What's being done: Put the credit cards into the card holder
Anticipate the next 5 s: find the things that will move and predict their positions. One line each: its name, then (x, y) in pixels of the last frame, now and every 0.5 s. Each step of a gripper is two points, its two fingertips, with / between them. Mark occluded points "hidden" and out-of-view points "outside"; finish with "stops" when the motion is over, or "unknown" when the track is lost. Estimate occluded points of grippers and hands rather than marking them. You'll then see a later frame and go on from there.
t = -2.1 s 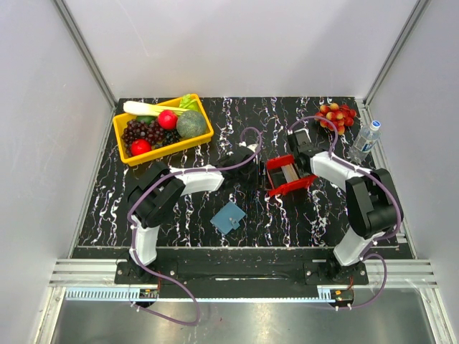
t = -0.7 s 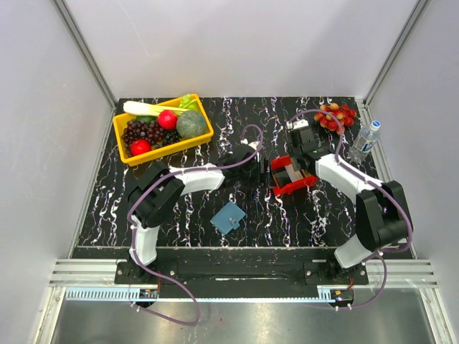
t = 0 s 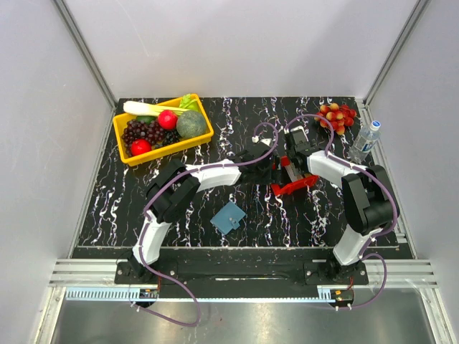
red plastic bin: (293, 174) (294, 176) (293, 177) (291, 178) (290, 180) (290, 181) (289, 181) (287, 182) stops
gold credit card with black stripe: (300, 171) (301, 176) (301, 177) (298, 178) (298, 180) (298, 181) (298, 181) (296, 182) (294, 183) (282, 173) (235, 204)
robot's left gripper: (265, 181)/(281, 181) (268, 179)/(275, 179) (266, 178)/(273, 178) (263, 180)/(269, 180) (262, 182)/(268, 181) (263, 182)/(269, 182) (262, 183)/(268, 183) (260, 184)/(266, 184) (252, 184)/(269, 183) (216, 183)/(240, 181) (180, 210)/(203, 205)
robot's right gripper: (304, 169)/(319, 164) (309, 168)/(320, 165) (310, 169)/(324, 167) (311, 174)/(324, 173) (311, 176)/(322, 174) (314, 171)/(319, 170) (312, 170)/(312, 170) (308, 169)/(308, 169) (304, 161)/(304, 161) (284, 162)/(284, 162) (234, 195)/(234, 195)

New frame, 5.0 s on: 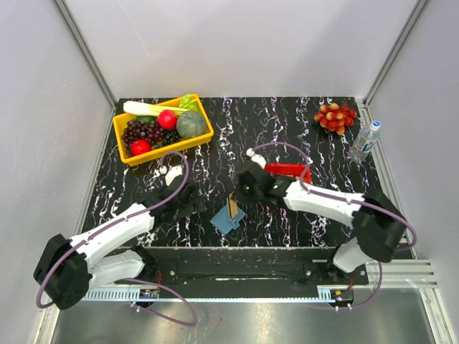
blue card holder: (228, 218) (228, 218) (230, 219) (234, 221) (233, 221) (228, 219) (223, 216) (217, 215) (214, 214) (211, 216) (210, 217)
gold credit card with black stripe: (232, 206) (234, 214) (245, 220) (250, 225) (250, 225) (243, 220) (236, 214) (226, 210) (216, 208) (212, 212) (208, 216)
robot's left gripper: (179, 210)/(202, 204) (179, 208)/(203, 205) (200, 207)/(224, 213) (207, 215)/(230, 223) (213, 216)/(236, 224) (200, 210)/(224, 213) (194, 207)/(219, 208) (183, 208)/(207, 206) (178, 211)/(201, 206) (176, 211)/(198, 204) (177, 215)/(199, 207)
robot's right gripper: (233, 197)/(233, 197) (235, 205)/(235, 205) (249, 214)/(249, 214) (252, 216)/(252, 216) (252, 215)/(252, 215) (245, 212)/(245, 212) (236, 206)/(236, 206) (221, 204)/(221, 204) (214, 199)/(214, 199) (210, 204)/(210, 204) (205, 206)/(205, 206)

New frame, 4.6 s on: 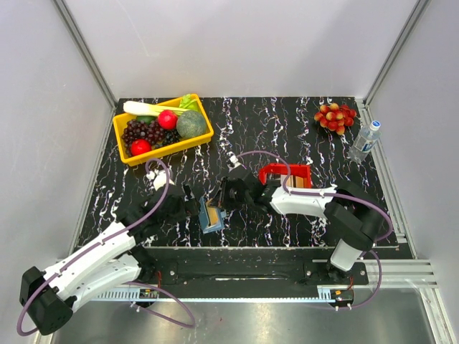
blue card holder: (211, 216) (210, 217) (207, 217) (207, 216) (207, 216) (210, 213) (213, 210) (215, 209) stops
gold credit card with black stripe: (212, 213) (208, 216) (206, 218) (216, 213) (224, 210) (228, 210) (232, 207) (235, 204) (234, 206) (230, 208) (229, 206)
robot's left gripper: (176, 211)/(199, 204) (177, 215)/(199, 208) (182, 218)/(191, 214) (187, 220)/(187, 220) (190, 217)/(190, 217) (191, 219)/(191, 219) (196, 213)/(196, 213) (197, 212)/(197, 212) (198, 211)/(198, 211) (201, 210)/(201, 210) (202, 210)/(202, 210)
robot's right gripper: (210, 205)/(210, 205) (205, 207)/(205, 207) (204, 210)/(204, 210) (213, 206)/(213, 206) (224, 202)/(224, 202) (227, 202)/(227, 202) (233, 197)/(233, 197) (236, 196)/(236, 196) (235, 199)/(235, 199) (229, 199)/(229, 199) (228, 198)/(228, 198)

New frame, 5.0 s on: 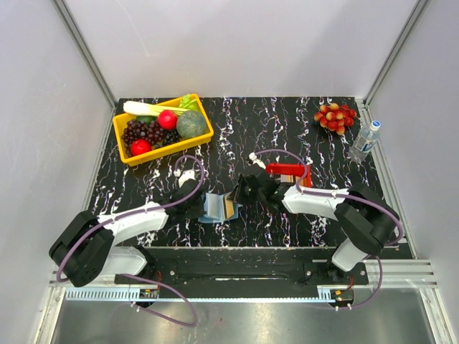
gold credit card with black stripe: (229, 206) (223, 205) (218, 203) (214, 201) (212, 203) (215, 208) (225, 211) stops
robot's right gripper: (229, 198)/(229, 198) (233, 189)/(233, 189) (224, 191)/(224, 191) (216, 193)/(216, 193) (213, 194)/(213, 194) (215, 197)/(215, 197) (225, 203)/(225, 203) stops

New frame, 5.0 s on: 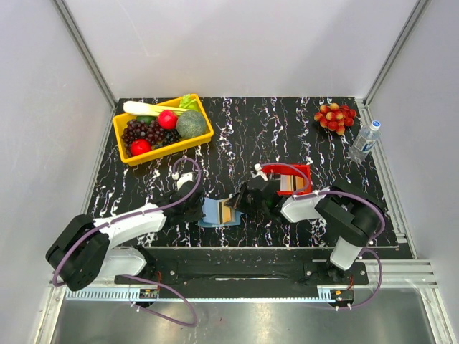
robot's left gripper: (201, 214)/(201, 214) (201, 214)/(201, 214) (201, 212)/(201, 212) (197, 212)/(201, 211) (179, 221)/(196, 215) (182, 221)/(201, 213) (182, 210)/(200, 201) (189, 218)/(199, 213) (195, 214)/(196, 213) stops

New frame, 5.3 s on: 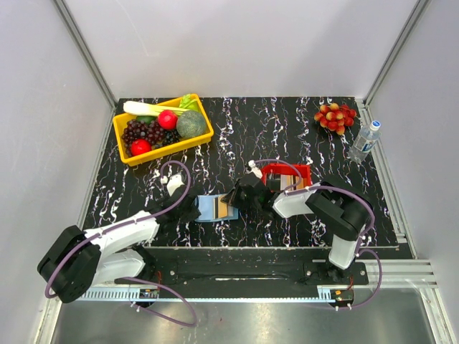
robot's right gripper: (223, 200)/(223, 200) (221, 200)/(221, 200) (221, 201)/(221, 201) (221, 198)/(221, 198) (220, 195)/(220, 195) (223, 195)/(223, 195) (224, 195)/(224, 195) (222, 196)/(222, 196) (220, 198)/(220, 198) (213, 198)/(214, 199) (214, 202)/(219, 204)

